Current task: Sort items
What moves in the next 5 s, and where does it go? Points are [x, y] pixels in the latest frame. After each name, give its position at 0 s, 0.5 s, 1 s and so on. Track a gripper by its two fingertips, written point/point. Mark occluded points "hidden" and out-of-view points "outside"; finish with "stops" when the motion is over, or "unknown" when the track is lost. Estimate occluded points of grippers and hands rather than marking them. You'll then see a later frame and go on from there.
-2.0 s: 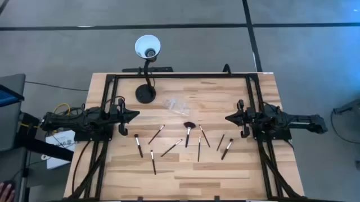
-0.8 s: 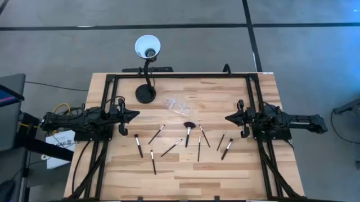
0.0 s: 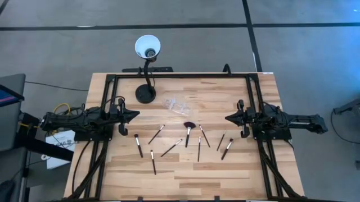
robot's left gripper: [140, 113]/[140, 113] [140, 113]/[140, 113] [136, 109]/[136, 109] [140, 112]/[140, 112] [143, 110]/[143, 111] [141, 104]/[142, 107] [134, 98]/[134, 100] [149, 100]/[150, 103] [154, 106]/[154, 109] stops
robot's right gripper: [225, 118]/[225, 118] [225, 118]/[225, 118] [225, 118]/[225, 118] [226, 117]/[226, 117] [232, 109]/[232, 109] [230, 113]/[228, 111] [219, 126]/[219, 124] [223, 147]/[226, 146] [231, 143]/[235, 143] [228, 142]/[233, 141] [223, 139]/[226, 138]

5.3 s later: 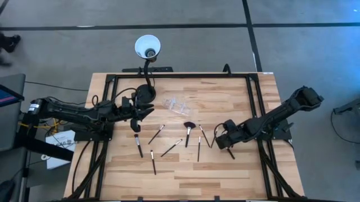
thick black makeup brush: [228, 150] [229, 149] [216, 127] [196, 105] [183, 97] [183, 101] [183, 105] stops
slim makeup brush with silver ferrule: [157, 135] [157, 135] [157, 135] [157, 135] [157, 135] [157, 135] [157, 135] [157, 135] [157, 134] [157, 133] [155, 126]
robot's left gripper: [154, 105]/[154, 109] [154, 105]/[154, 109] [154, 105]/[154, 109] [153, 105]/[154, 108] [153, 105]/[154, 108] [156, 113]/[156, 116] [156, 128]/[156, 130] [160, 127]/[161, 130] [160, 128]/[162, 130] [161, 129]/[161, 130] [161, 122]/[161, 122]
robot's right gripper: [222, 140]/[225, 139] [220, 143]/[223, 141] [212, 135]/[212, 135] [192, 100]/[193, 99] [181, 94]/[181, 94] [180, 98]/[182, 95] [178, 101]/[182, 96] [182, 104]/[185, 97] [181, 112]/[184, 106] [180, 117]/[182, 111] [180, 119]/[181, 114]

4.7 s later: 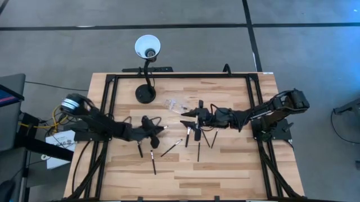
slim makeup brush with silver ferrule: [157, 132] [154, 122] [155, 123] [155, 122] [155, 122] [156, 122] [163, 111] [181, 100] [184, 102] [181, 107] [180, 108]
robot's left gripper: [164, 128]/[164, 129] [159, 119]/[159, 119] [160, 120]/[160, 120] [160, 119]/[160, 120] [160, 119]/[160, 120] [160, 120]/[160, 120] [158, 113]/[158, 114] [159, 116]/[159, 116] [163, 128]/[163, 130] [161, 137]/[161, 140] [161, 137]/[161, 140]
robot's right gripper: [180, 121]/[181, 115] [175, 121]/[176, 117] [162, 119]/[163, 115] [161, 119]/[162, 116] [161, 119]/[161, 118] [161, 119]/[161, 119] [163, 110]/[163, 110] [185, 95]/[185, 95] [182, 100]/[182, 99] [183, 105]/[185, 101] [205, 127]/[209, 123]

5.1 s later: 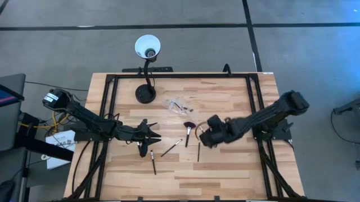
thin black makeup brush: [215, 137] hidden hidden hidden hidden hidden hidden [207, 107] [213, 113] stops
robot's right gripper: [207, 131]/[211, 128] [214, 132]/[219, 131] [215, 128]/[217, 128] [212, 127]/[212, 127] [209, 125]/[210, 125] [209, 113]/[209, 113] [211, 100]/[211, 100] [204, 106]/[205, 105] [219, 96]/[223, 89] [217, 100]/[220, 96] [212, 112]/[213, 107]

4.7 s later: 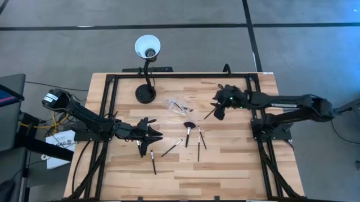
thin black makeup brush: [212, 112] [212, 113] [211, 113] [210, 112] [208, 116] [206, 120] [204, 124] [196, 132] [185, 139] [182, 140] [180, 138]
robot's left gripper: [163, 135]/[163, 138] [163, 135]/[163, 138] [163, 135]/[163, 138] [163, 135]/[163, 138] [163, 133]/[163, 136] [163, 133]/[163, 136] [163, 144]/[162, 148] [180, 144]/[179, 149] [182, 137]/[182, 143] [181, 137]/[181, 142] [181, 139]/[181, 140]
robot's right gripper: [210, 104]/[212, 100] [212, 114]/[213, 109] [211, 116]/[212, 114] [207, 117]/[208, 114] [212, 118]/[214, 115] [213, 115]/[214, 115] [204, 125]/[204, 125] [197, 132]/[197, 132] [186, 140]/[186, 140] [184, 140]/[184, 140] [182, 139]/[182, 137]

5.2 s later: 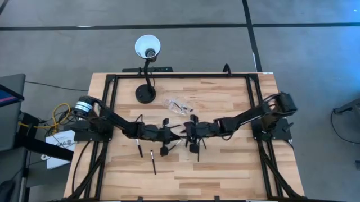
thin black makeup brush: [178, 137] [163, 126] [162, 125] [163, 125] [163, 125] [167, 123] [174, 101] [174, 96] [173, 99] [172, 102] [171, 103]
robot's left gripper: [180, 138]/[180, 138] [164, 124]/[164, 125] [163, 125]/[163, 125] [163, 125]/[163, 125] [163, 124]/[163, 126] [162, 118]/[163, 123] [162, 118]/[163, 123] [162, 118]/[163, 123] [162, 118]/[163, 123] [161, 120]/[161, 125] [159, 133]/[159, 136]
robot's right gripper: [179, 136]/[179, 133] [179, 127]/[178, 122] [166, 126]/[166, 120] [164, 126]/[164, 123] [164, 125]/[164, 125] [165, 124]/[165, 124] [176, 99]/[176, 99] [171, 95]/[171, 95] [167, 97]/[168, 96] [168, 99]/[170, 96] [181, 118]/[182, 115]

